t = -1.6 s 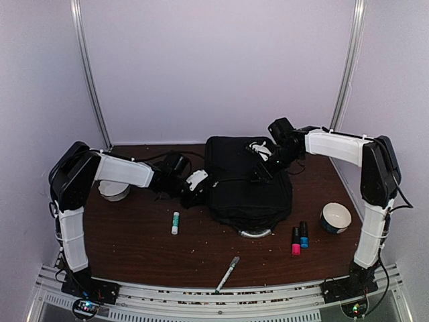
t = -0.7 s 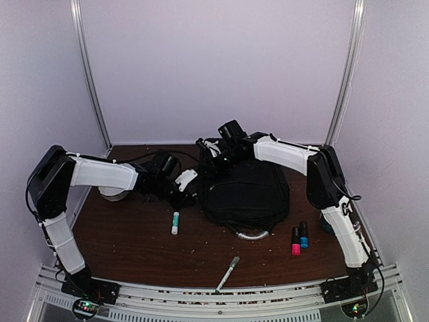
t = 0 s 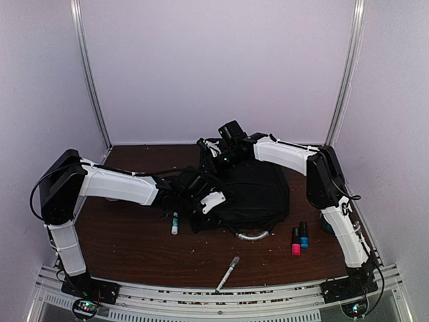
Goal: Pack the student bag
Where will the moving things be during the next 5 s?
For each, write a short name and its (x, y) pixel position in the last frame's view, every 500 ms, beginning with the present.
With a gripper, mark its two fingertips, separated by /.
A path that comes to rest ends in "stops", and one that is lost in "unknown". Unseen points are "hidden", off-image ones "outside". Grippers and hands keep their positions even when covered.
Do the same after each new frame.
black backpack: (244, 184) (246, 184) (248, 183) (248, 183) (248, 183) (245, 179) (245, 179) (245, 179) (251, 176) (258, 172) (258, 172)
left gripper: (222, 221)/(219, 225) (217, 212)/(214, 216) (212, 202)/(209, 207) (207, 194)/(203, 199) (200, 187)/(195, 192) (198, 189)/(192, 196) (229, 211)/(225, 215) (242, 219)/(239, 222) (254, 213)/(250, 216) (267, 204)/(263, 208) (267, 200)/(263, 204)
right gripper: (201, 172)/(206, 176) (227, 154)/(235, 161) (253, 137)/(264, 145) (269, 152)/(279, 159) (279, 190)/(285, 195) (275, 174)/(279, 179) (294, 155)/(303, 161) (297, 163)/(309, 168) (298, 182)/(307, 186) (297, 199)/(302, 203) (283, 204)/(288, 209)

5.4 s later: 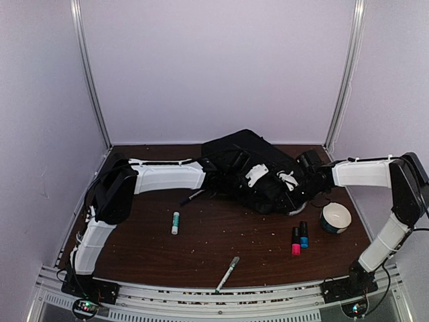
black backpack: (258, 172) (258, 172) (257, 173) (251, 176) (242, 180) (236, 182) (236, 182) (236, 182) (235, 183) (229, 184) (229, 184)
pen with dark blue cap: (192, 197) (192, 197) (192, 197) (192, 197) hidden hidden (184, 199) (184, 199) (183, 200) (180, 203) (180, 204)
left gripper: (265, 199)/(261, 203) (264, 199)/(261, 203) (262, 201)/(259, 205) (249, 205)/(245, 208) (223, 209)/(220, 212) (207, 211)/(203, 214) (241, 205)/(238, 208) (252, 207)/(249, 211) (249, 208)/(246, 211) (235, 211)/(231, 214) (232, 212)/(229, 215)
right gripper: (276, 207)/(282, 211) (280, 206)/(285, 210) (283, 205)/(289, 209) (287, 203)/(293, 207) (279, 206)/(285, 210) (270, 210)/(276, 214) (270, 210)/(276, 214) (270, 210)/(276, 214) (271, 208)/(277, 212) (276, 200)/(279, 205) (276, 194)/(280, 199)

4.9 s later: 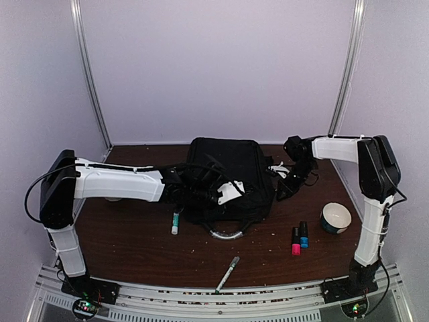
left gripper: (232, 212)/(229, 215) (233, 211)/(230, 214) (217, 180)/(213, 186) (184, 173)/(176, 184) (178, 187)/(168, 197) (192, 180)/(183, 190) (196, 181)/(190, 192) (196, 182)/(188, 194) (191, 186)/(183, 197) (185, 190)/(175, 200) (182, 192)/(172, 204)
right gripper: (276, 196)/(279, 201) (278, 190)/(281, 195) (292, 172)/(299, 175) (282, 176)/(292, 180) (264, 197)/(274, 201) (247, 185)/(259, 189) (243, 174)/(253, 180) (248, 208)/(259, 211) (238, 257)/(249, 255) (231, 269)/(240, 266) (233, 266)/(237, 263)

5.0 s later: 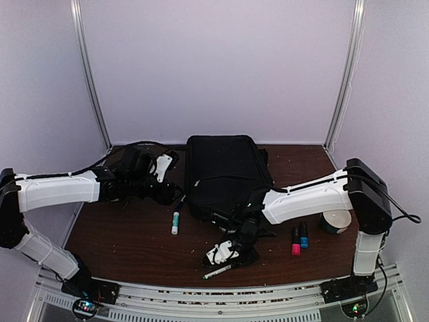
white marker with grey cap: (224, 269) (237, 249) (241, 244) (241, 241) (240, 239) (240, 230) (242, 185) (236, 168) (230, 159) (232, 158) (234, 157)
left gripper: (182, 193)/(172, 204) (183, 191)/(172, 203) (185, 192)/(176, 203) (185, 192)/(176, 204) (185, 192)/(175, 204) (184, 189)/(172, 202) (189, 141)/(183, 159) (209, 132)/(202, 144) (222, 135)/(217, 145) (226, 135)/(221, 142) (228, 135)/(225, 140)
right gripper: (232, 267)/(237, 264) (247, 250)/(250, 246) (251, 247)/(255, 243) (249, 244)/(253, 240) (245, 241)/(249, 237) (244, 234)/(248, 230) (243, 189)/(247, 186) (236, 172)/(240, 169) (229, 162)/(233, 159) (233, 166)/(237, 163) (238, 170)/(242, 167)

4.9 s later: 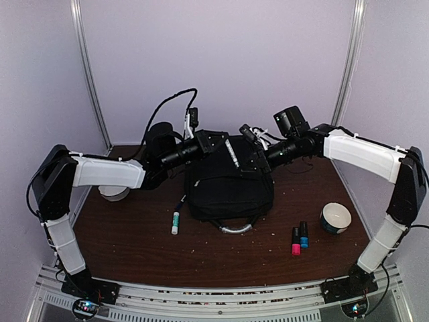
white marker with grey cap: (234, 157) (234, 157) (234, 156) (247, 159) (248, 185) (245, 199) (243, 192) (242, 180) (241, 172) stops
left gripper: (228, 135)/(225, 140) (228, 134)/(224, 139) (226, 134)/(223, 139) (220, 142)/(215, 149) (211, 165)/(204, 175) (207, 180)/(202, 189) (206, 182)/(201, 191) (204, 182)/(199, 191) (204, 182)/(199, 191) (201, 181)/(196, 191) (197, 180)/(191, 191)
right gripper: (238, 170)/(242, 167) (239, 171)/(243, 167) (239, 170)/(243, 167) (254, 175)/(258, 172) (257, 201)/(261, 197) (252, 213)/(256, 209) (247, 206)/(250, 202) (242, 195)/(246, 192) (244, 188)/(248, 184) (253, 174)/(260, 177) (256, 188)/(267, 191)

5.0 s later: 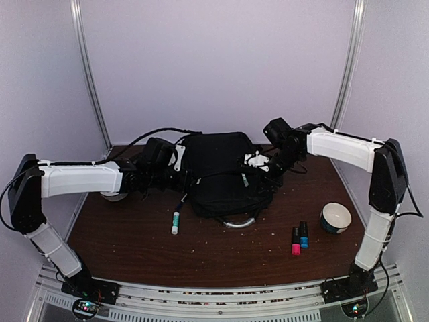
left gripper: (197, 180)/(191, 191) (194, 182)/(188, 194) (193, 184)/(187, 196) (192, 185)/(186, 197) (192, 185)/(186, 197) (192, 185)/(186, 197) (191, 186)/(186, 197) (190, 186)/(184, 197) stops
right gripper: (257, 189)/(267, 192) (249, 185)/(259, 187) (241, 176)/(252, 180) (238, 174)/(248, 178) (237, 176)/(245, 178) (239, 172)/(247, 175) (240, 171)/(250, 176) (245, 163)/(254, 170) (248, 164)/(258, 171) (243, 168)/(255, 175) (242, 171)/(254, 178)

